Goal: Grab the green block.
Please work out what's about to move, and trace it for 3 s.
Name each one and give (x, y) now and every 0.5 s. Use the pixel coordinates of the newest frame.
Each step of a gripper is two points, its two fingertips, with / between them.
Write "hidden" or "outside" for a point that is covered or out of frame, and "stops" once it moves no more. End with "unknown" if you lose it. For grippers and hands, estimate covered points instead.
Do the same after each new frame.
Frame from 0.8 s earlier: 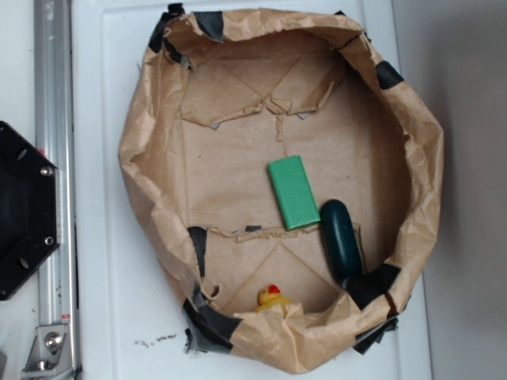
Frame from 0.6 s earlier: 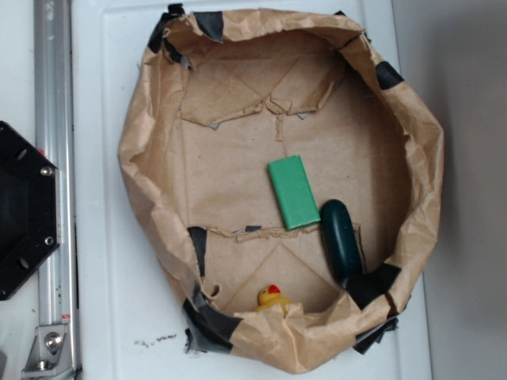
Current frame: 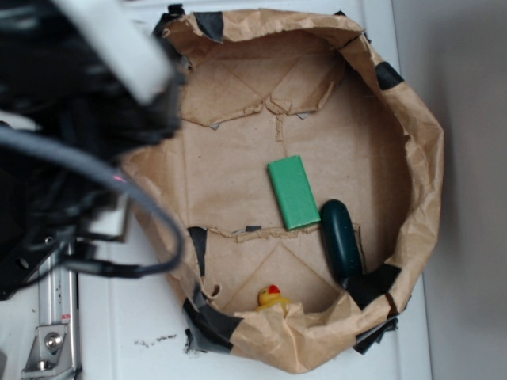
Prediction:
green block: (293, 192) (293, 192) (293, 192) (293, 192) (297, 196) (303, 201) (306, 204)
black robot gripper: (107, 166)/(170, 135) (229, 164)/(299, 140) (244, 171)/(310, 150) (258, 179)/(321, 159) (266, 191)/(326, 173) (272, 204)/(329, 187) (276, 212)/(331, 196)

